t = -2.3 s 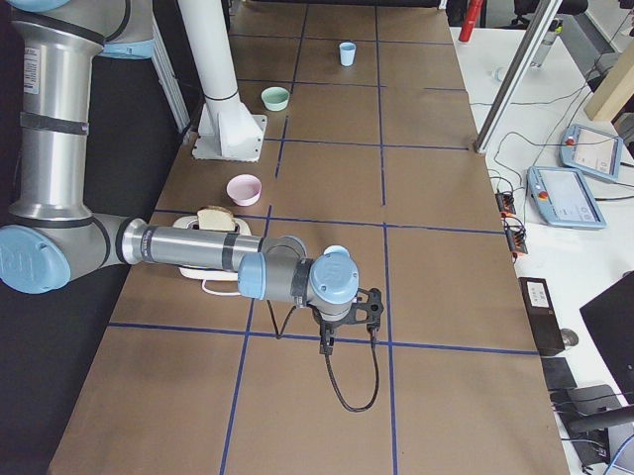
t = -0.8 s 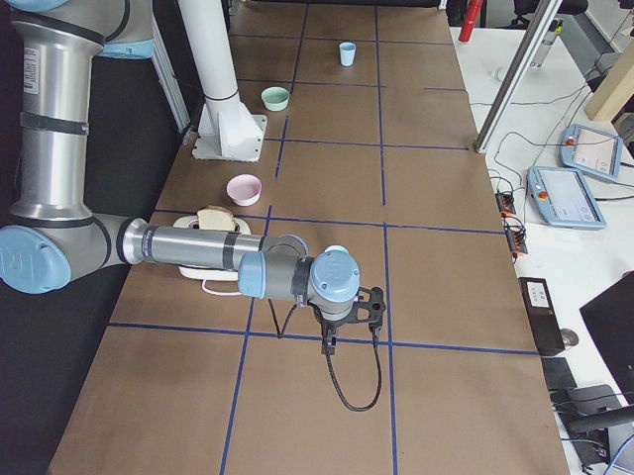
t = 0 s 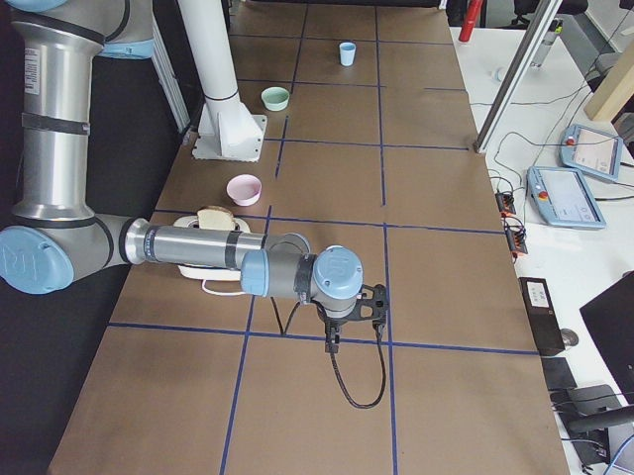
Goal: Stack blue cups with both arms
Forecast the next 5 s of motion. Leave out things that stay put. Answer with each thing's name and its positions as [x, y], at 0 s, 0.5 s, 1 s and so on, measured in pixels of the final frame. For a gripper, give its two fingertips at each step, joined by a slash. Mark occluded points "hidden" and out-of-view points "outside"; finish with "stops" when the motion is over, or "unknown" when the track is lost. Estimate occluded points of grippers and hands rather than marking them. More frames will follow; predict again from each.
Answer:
light blue cup: [347, 53] [347, 53] [347, 53] [347, 53] [347, 53] [347, 52] [347, 51] [345, 72] [343, 95] [342, 116] [342, 123]
robot's left gripper: outside/[350, 0] [352, 14]/[351, 21] [350, 32]/[350, 39] [347, 42]/[347, 49] [345, 45]/[345, 53] [344, 50]/[344, 53] [344, 49]/[344, 50] [350, 46]/[350, 46] [341, 82]/[341, 82] [336, 115]/[337, 116] [337, 127]/[337, 127]

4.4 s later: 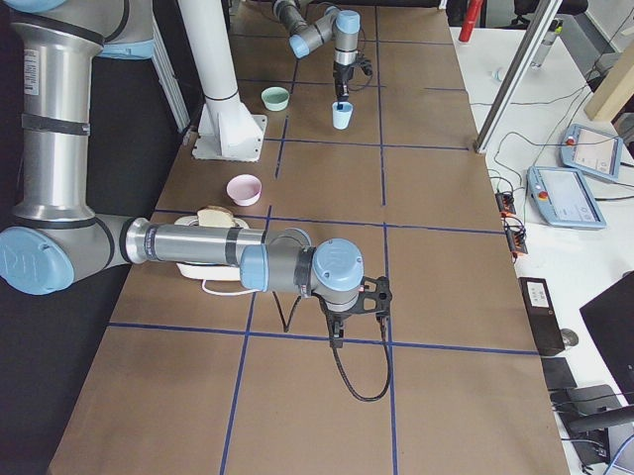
light blue cup: [342, 115] [342, 122] [342, 129] stops
light blue cup: hidden hidden hidden hidden hidden [335, 262] [335, 262] [335, 262] [336, 260] [339, 252] [344, 227]
robot's left gripper: [336, 110]/[336, 111] [337, 127]/[337, 127] [336, 124]/[338, 129] [334, 114]/[339, 124] [332, 86]/[337, 94] [332, 52]/[334, 61] [332, 34]/[333, 44] [331, 32]/[332, 42] stops
robot's right gripper: [339, 300]/[337, 337] [339, 299]/[337, 336] [339, 299]/[337, 336] [342, 297]/[341, 334] [355, 268]/[355, 303] [350, 244]/[347, 274] [343, 248]/[339, 275] [336, 257]/[331, 284] [335, 262]/[332, 285] [335, 270]/[335, 271] [344, 235]/[344, 236]

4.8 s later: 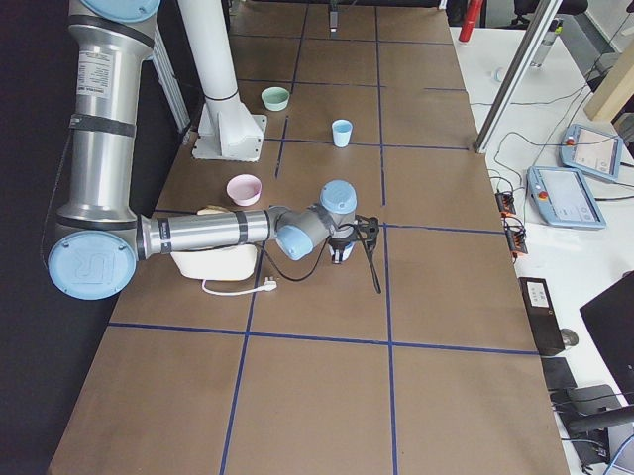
light blue cup: [341, 246] [350, 186] [352, 135] [342, 108] [346, 106] [345, 111] [344, 115] [343, 122] [342, 130] stops
robot's left gripper: [330, 30]/[330, 40] [336, 21]/[334, 32] [349, 7]/[344, 19] [354, 1]/[349, 12] stops
robot's right gripper: [340, 253]/[339, 254] [354, 193]/[354, 194] [347, 137]/[347, 137] [339, 113]/[339, 114] [343, 112]/[343, 113] [343, 115]/[342, 116] [341, 118]/[341, 119] [342, 115]/[339, 123] [344, 109]/[338, 126] [349, 127]/[346, 145] [357, 166]/[358, 186]

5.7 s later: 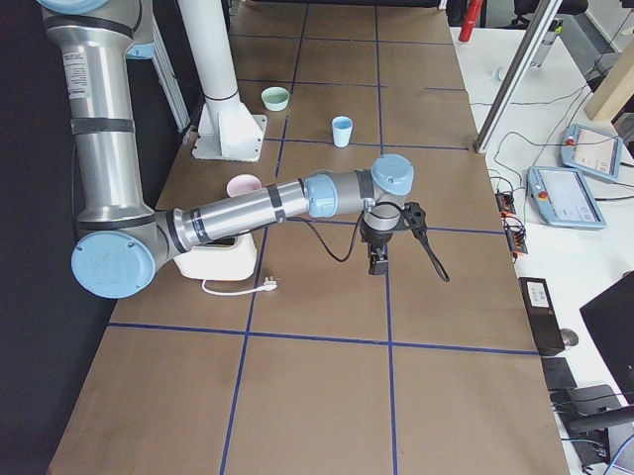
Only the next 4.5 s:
robot's right gripper: [365, 243]/[372, 272] [367, 264]/[370, 297] [360, 298]/[361, 333] [358, 317]/[358, 354] [360, 318]/[359, 355] [358, 308]/[354, 345] stops

